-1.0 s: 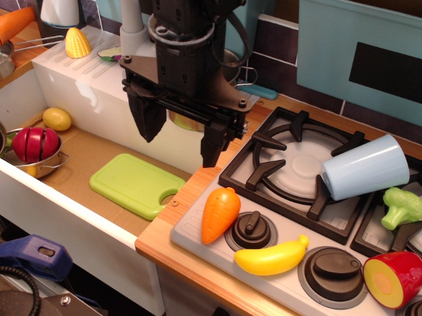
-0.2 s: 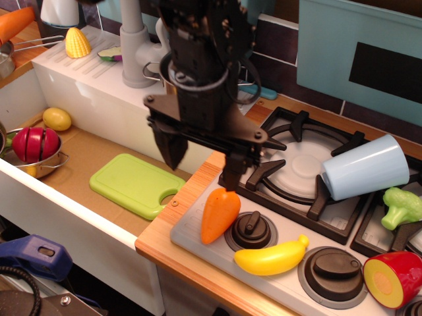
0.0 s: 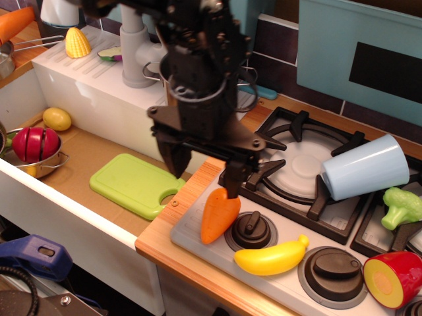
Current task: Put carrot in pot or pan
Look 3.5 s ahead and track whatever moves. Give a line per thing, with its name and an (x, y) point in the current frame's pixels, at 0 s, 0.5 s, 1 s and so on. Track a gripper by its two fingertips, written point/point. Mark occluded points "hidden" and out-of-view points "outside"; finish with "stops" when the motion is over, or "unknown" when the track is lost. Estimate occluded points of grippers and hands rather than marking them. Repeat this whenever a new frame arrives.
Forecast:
orange toy carrot: (220, 214) (217, 213) (215, 213) (213, 212) (200, 201) (195, 169) (187, 78) (179, 40)
black robot gripper: (178, 177)/(232, 198) (176, 190)/(229, 209) (173, 202)/(226, 220) (183, 214)/(233, 231) (183, 215)/(218, 225) (177, 181)/(211, 194) (169, 92)/(199, 107) (165, 52)/(191, 65)

